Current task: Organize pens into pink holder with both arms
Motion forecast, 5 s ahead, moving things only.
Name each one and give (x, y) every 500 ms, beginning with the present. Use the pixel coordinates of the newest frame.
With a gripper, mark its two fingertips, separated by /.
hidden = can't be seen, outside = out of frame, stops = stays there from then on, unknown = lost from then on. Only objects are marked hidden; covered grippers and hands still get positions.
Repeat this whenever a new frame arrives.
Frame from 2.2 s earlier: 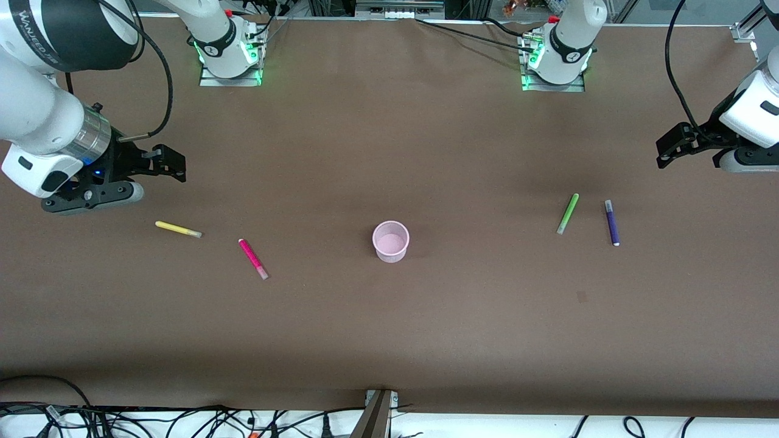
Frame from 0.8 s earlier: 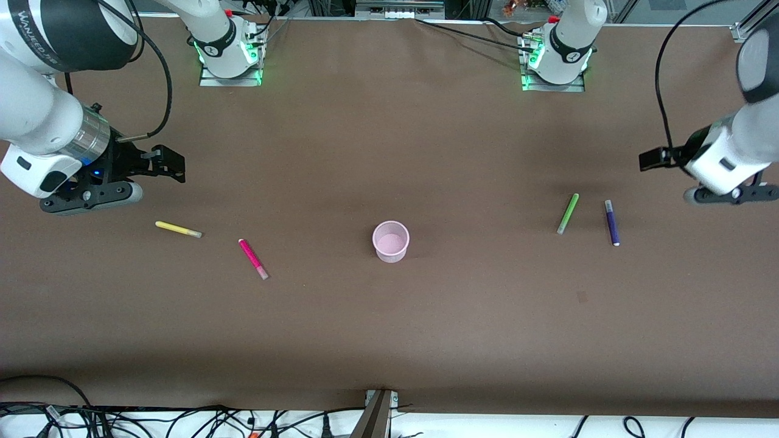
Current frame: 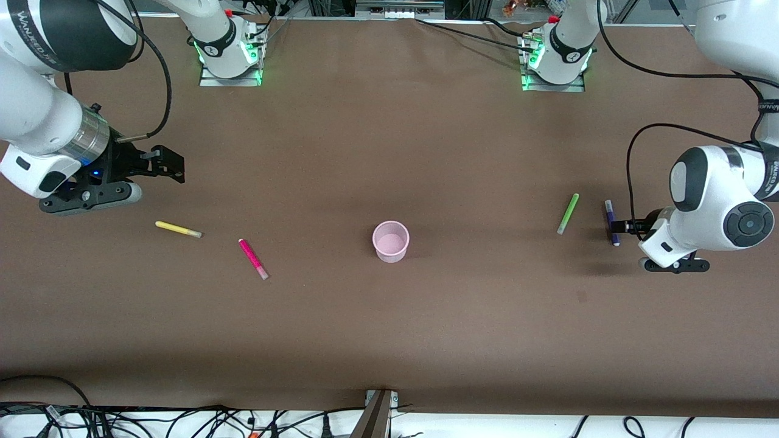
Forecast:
purple pen: (611, 223) (611, 223) (611, 223) (612, 223) (624, 216) (600, 207) (537, 212) (466, 224) (396, 235) (382, 238) (384, 240)
robot's left gripper: (616, 227)/(653, 227) (607, 241)/(640, 243) (609, 241)/(627, 242) (611, 241)/(617, 241) (620, 237)/(626, 237) (599, 232)/(607, 233) (503, 221)/(509, 225) (419, 241)/(425, 247) (373, 245)/(377, 252) (364, 244)/(369, 250) (368, 240)/(380, 255)

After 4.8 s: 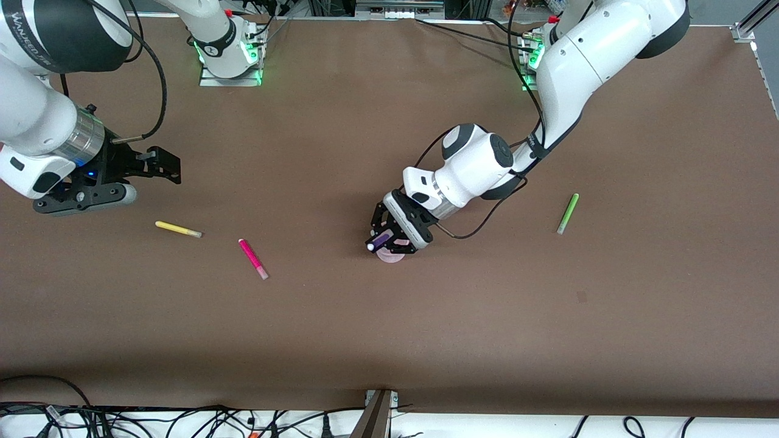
pink pen: (253, 259) (253, 259) (253, 259) (253, 259) (253, 259) (253, 259) (253, 259) (256, 261) (274, 247) (323, 223) (372, 199)
robot's left gripper: (367, 243)/(373, 251) (370, 232)/(391, 261) (401, 215)/(421, 248) (451, 191)/(474, 223) (565, 196)/(598, 220) (644, 175)/(694, 189) (685, 176)/(741, 180) (674, 160)/(727, 161) (666, 160)/(717, 161) stops
robot's right gripper: (130, 188)/(177, 181) (139, 208)/(185, 201) (164, 229)/(206, 220) (203, 258)/(239, 246) (232, 276)/(263, 261) (230, 260)/(258, 243) (235, 253)/(255, 240) (246, 249)/(251, 246) (271, 232)/(277, 231) (328, 202)/(333, 205) (379, 186)/(383, 191)

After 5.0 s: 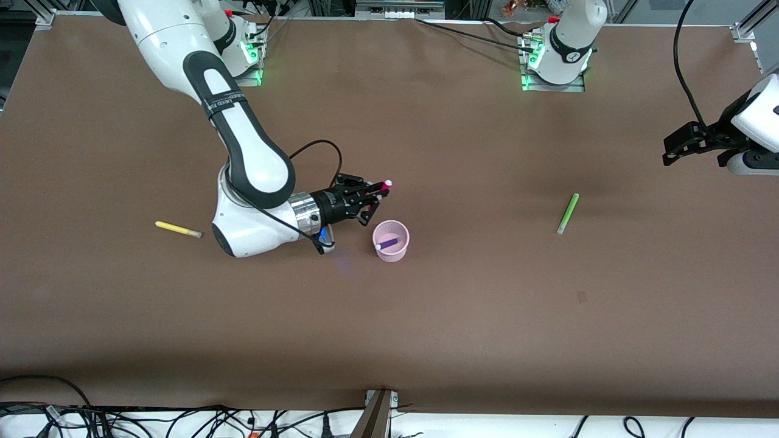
pink pen: (376, 197) (396, 205) (406, 215) (409, 223) (407, 228) (403, 232) (399, 236) stops
robot's right gripper: (383, 186)/(387, 191) (404, 193)/(407, 199) (416, 205)/(418, 211) (419, 212)/(422, 218) (416, 217)/(418, 223) (414, 220)/(416, 226) (407, 220)/(412, 234) (404, 217)/(412, 241) (368, 227)/(385, 253) (286, 235)/(315, 248) (201, 208)/(236, 211)

